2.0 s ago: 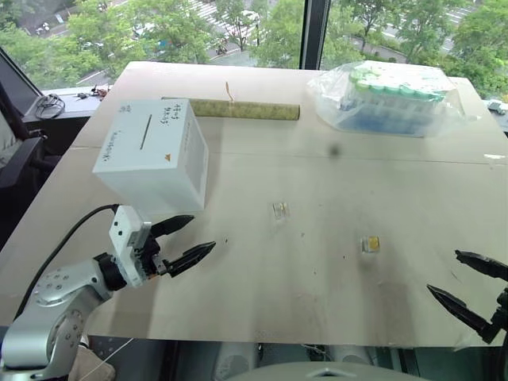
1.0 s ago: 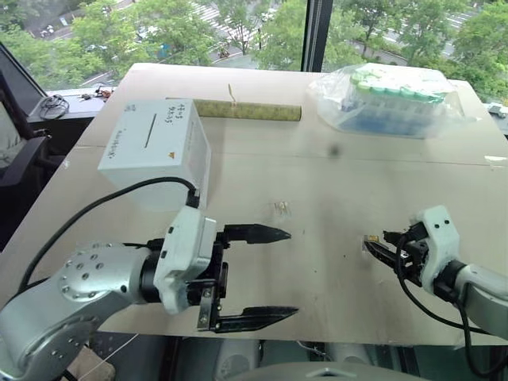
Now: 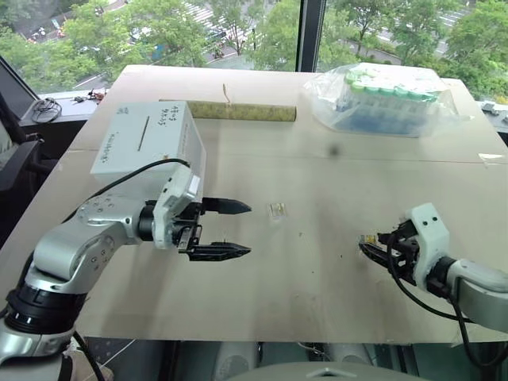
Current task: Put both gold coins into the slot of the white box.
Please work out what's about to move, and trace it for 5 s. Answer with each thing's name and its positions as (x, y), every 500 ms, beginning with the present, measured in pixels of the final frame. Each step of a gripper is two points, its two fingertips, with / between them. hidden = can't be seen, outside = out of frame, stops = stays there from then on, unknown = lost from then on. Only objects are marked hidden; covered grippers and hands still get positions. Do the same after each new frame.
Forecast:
gold coin: (373, 241) (371, 240) (370, 239) (368, 217) (339, 148) (333, 142) (333, 149) (330, 157) (326, 162) (322, 162) (320, 164)
left gripper: (252, 210)/(252, 250) (242, 226)/(238, 272) (238, 226)/(234, 271) (253, 171)/(258, 203) (314, 129)/(326, 154) (321, 136)/(330, 157) (320, 143)/(324, 158) (319, 153)/(319, 160) (322, 156)/(320, 163) (320, 158)/(320, 167) (317, 160)/(319, 169)
right gripper: (377, 237)/(359, 244) (371, 237)/(365, 241) (371, 237)/(368, 240) (370, 214)/(367, 217) (341, 143)/(338, 148) (334, 136)/(331, 142) (334, 142)/(332, 149) (332, 148)/(329, 156) (328, 154)/(325, 163) (325, 154)/(322, 163) (322, 155)/(319, 164)

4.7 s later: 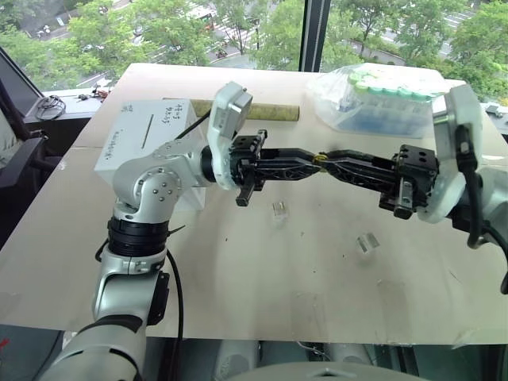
gold coin: (321, 163) (319, 165) (318, 167) (319, 153) (222, 85) (161, 95) hidden hidden hidden hidden hidden
left gripper: (318, 159)/(320, 168) (317, 162)/(318, 169) (315, 164)/(317, 171) (317, 154)/(318, 157) (219, 87)/(223, 89) (159, 98)/(163, 99) (147, 110)/(151, 112) (143, 118)/(147, 120) (141, 120)/(148, 122) (149, 134)/(160, 139) (179, 167)/(189, 179)
right gripper: (323, 154)/(320, 164) (321, 156)/(318, 165) (319, 158)/(317, 166) (337, 141)/(320, 183) (363, 117)/(349, 170) (383, 93)/(374, 145) (389, 92)/(381, 143) (390, 97)/(383, 148) (391, 102)/(384, 152) (377, 118)/(369, 163) (342, 149)/(330, 181)

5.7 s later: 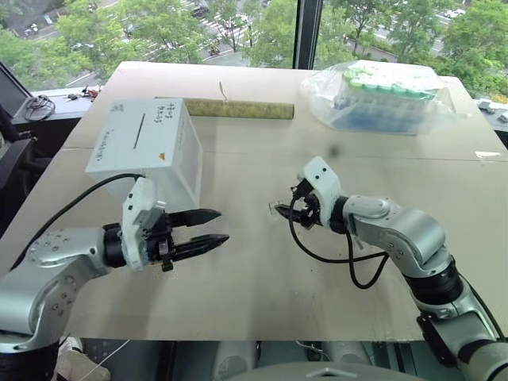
gold coin: (281, 207) (280, 207) (277, 205) (276, 205) (274, 203) (277, 188) (287, 171) (297, 174) (306, 177) (310, 180) (310, 179)
left gripper: (221, 214)/(229, 237) (211, 216)/(219, 243) (208, 215)/(217, 243) (207, 216)/(216, 245) (206, 219)/(216, 247) (213, 202)/(225, 226) (240, 183)/(249, 200) (268, 178)/(273, 194) (295, 173)/(297, 187) (306, 175)/(306, 183) (306, 178)/(307, 182)
right gripper: (292, 192)/(275, 207) (282, 200)/(264, 212) (278, 203)/(269, 209) (276, 203)/(273, 207) (276, 202)/(274, 205) (280, 186)/(278, 190) (291, 169)/(289, 174) (301, 171)/(299, 177) (311, 174)/(309, 180) stops

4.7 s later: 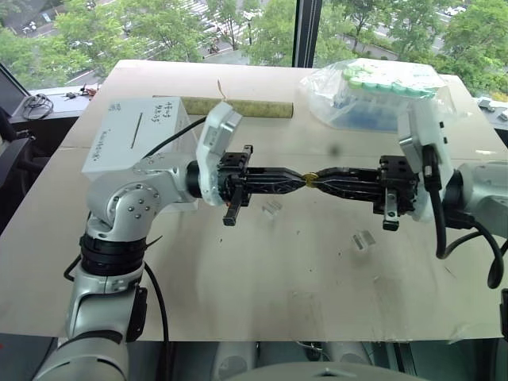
gold coin: (310, 180) (310, 179) (308, 182) (308, 181) (309, 178) (302, 167) (203, 73) hidden hidden hidden hidden
left gripper: (306, 179)/(306, 183) (306, 177)/(307, 182) (306, 171)/(307, 186) (306, 173)/(306, 184) (306, 177)/(306, 181) (298, 167)/(299, 170) (201, 75)/(205, 77) (150, 91)/(154, 93) (146, 117)/(150, 118) (146, 121)/(154, 122) (164, 131)/(185, 135)
right gripper: (314, 175)/(312, 183) (314, 175)/(312, 182) (312, 178)/(309, 185) (311, 176)/(308, 184) (310, 171)/(308, 181) (343, 155)/(329, 200) (434, 117)/(415, 169) (414, 100)/(410, 159) (408, 109)/(403, 164) (408, 110)/(401, 164) (411, 126)/(400, 175)

